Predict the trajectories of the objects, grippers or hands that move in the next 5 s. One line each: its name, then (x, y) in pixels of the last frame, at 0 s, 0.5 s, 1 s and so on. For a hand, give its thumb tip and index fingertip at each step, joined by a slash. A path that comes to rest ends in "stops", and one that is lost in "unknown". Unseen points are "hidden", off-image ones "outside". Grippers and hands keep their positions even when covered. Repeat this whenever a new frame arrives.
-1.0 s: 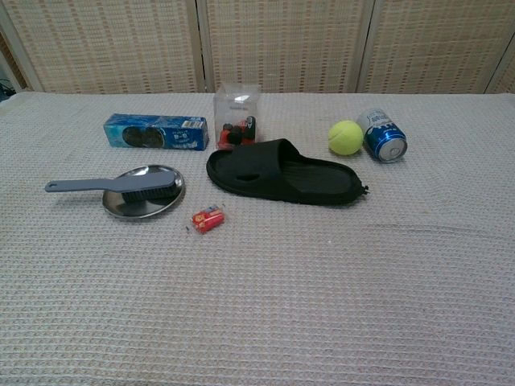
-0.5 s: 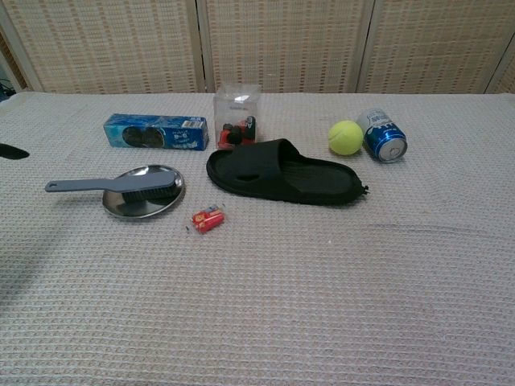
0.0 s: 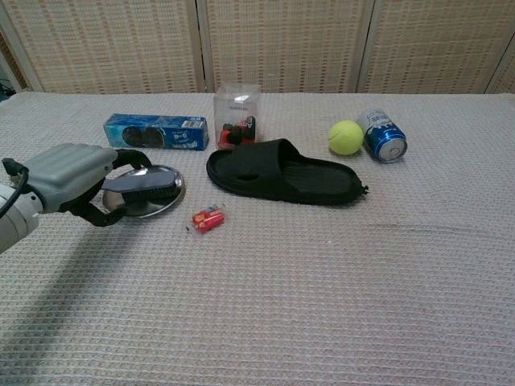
grey shoe brush: (113, 187) (113, 187) (112, 188) (112, 187) (118, 175) (138, 155) (166, 146) (188, 150) (207, 150) (204, 151) (216, 153)
left robot hand: (126, 210)/(150, 166) (128, 204)/(161, 157) (127, 207)/(153, 170) (130, 202)/(150, 172) (138, 189)/(155, 159) (157, 168)/(175, 138) (186, 160)/(202, 131) (207, 164)/(225, 136) (222, 163)/(243, 135) (218, 164)/(239, 136) (229, 167)/(250, 139)
right robot hand: outside outside outside outside outside (425, 203)/(373, 158) (351, 200)/(307, 178) (351, 204)/(305, 186) (353, 203)/(306, 185) stops

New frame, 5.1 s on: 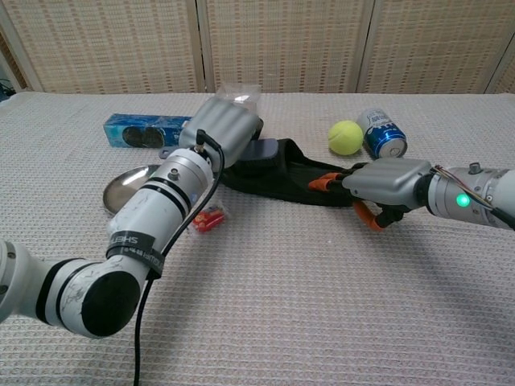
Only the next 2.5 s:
grey shoe brush: (220, 154) (200, 153) (167, 157) (102, 183) (105, 183) (111, 184)
left robot hand: (233, 167)/(254, 140) (214, 166)/(236, 139) (186, 174)/(205, 144) (122, 199)/(144, 171) (122, 199)/(146, 170) (119, 186)/(146, 151)
right robot hand: (356, 202)/(309, 185) (358, 198)/(311, 184) (373, 184)/(322, 141) (381, 177)/(326, 131) (379, 185)/(324, 140) (432, 193)/(369, 136)

